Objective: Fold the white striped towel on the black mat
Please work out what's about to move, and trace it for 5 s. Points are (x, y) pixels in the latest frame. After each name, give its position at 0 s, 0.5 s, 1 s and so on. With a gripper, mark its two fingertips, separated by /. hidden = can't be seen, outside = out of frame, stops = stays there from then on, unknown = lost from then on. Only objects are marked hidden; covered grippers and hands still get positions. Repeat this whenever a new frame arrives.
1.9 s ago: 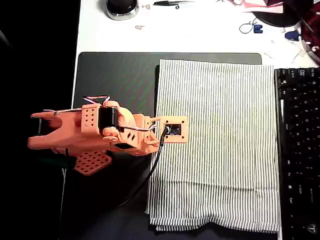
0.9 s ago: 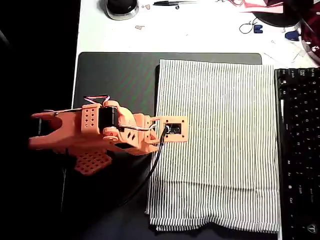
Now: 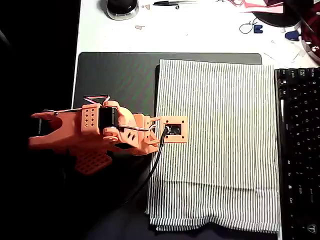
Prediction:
white striped towel: (215, 145) (215, 145) (215, 145) (215, 145) (215, 145) (215, 145) (215, 145) (215, 145) (216, 145) (216, 157) (216, 176)
orange robot gripper: (158, 150)/(158, 146) (153, 149)/(153, 146) (150, 138)/(150, 134) (160, 114)/(159, 109) (185, 87)/(183, 76) (195, 83)/(194, 71) (206, 80)/(204, 65) (210, 77)/(209, 68) (210, 75)/(210, 70) (214, 102)/(214, 98) (218, 151)/(219, 147)

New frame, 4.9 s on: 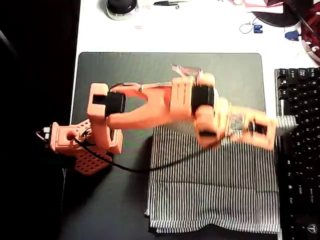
white striped towel: (217, 173) (216, 186) (215, 189) (215, 189) (214, 189) (214, 189) (214, 189) (211, 175) (207, 161) (204, 147) (203, 149)
orange robot gripper: (218, 140)/(219, 136) (214, 195)/(216, 191) (203, 218)/(206, 214) (201, 201)/(203, 194) (201, 176)/(202, 165) (199, 167)/(201, 155) (198, 157)/(200, 145) (195, 142)/(196, 132) (192, 126)/(193, 119) (190, 110)/(189, 106) (185, 116)/(183, 108)

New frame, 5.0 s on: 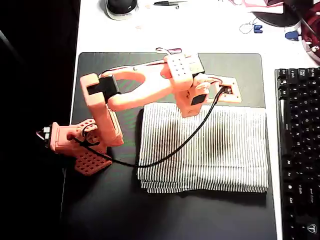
white striped towel: (203, 149) (203, 149) (203, 149) (208, 149) (213, 149) (218, 149) stops
orange robot gripper: (185, 116)/(183, 108) (141, 138)/(142, 130) (128, 146)/(130, 139) (137, 146)/(138, 139) (146, 145)/(147, 139) (154, 145)/(155, 139) (142, 145)/(143, 139) (142, 146)/(142, 140) (148, 146)/(148, 141) (158, 147)/(158, 143) (163, 149)/(163, 145)

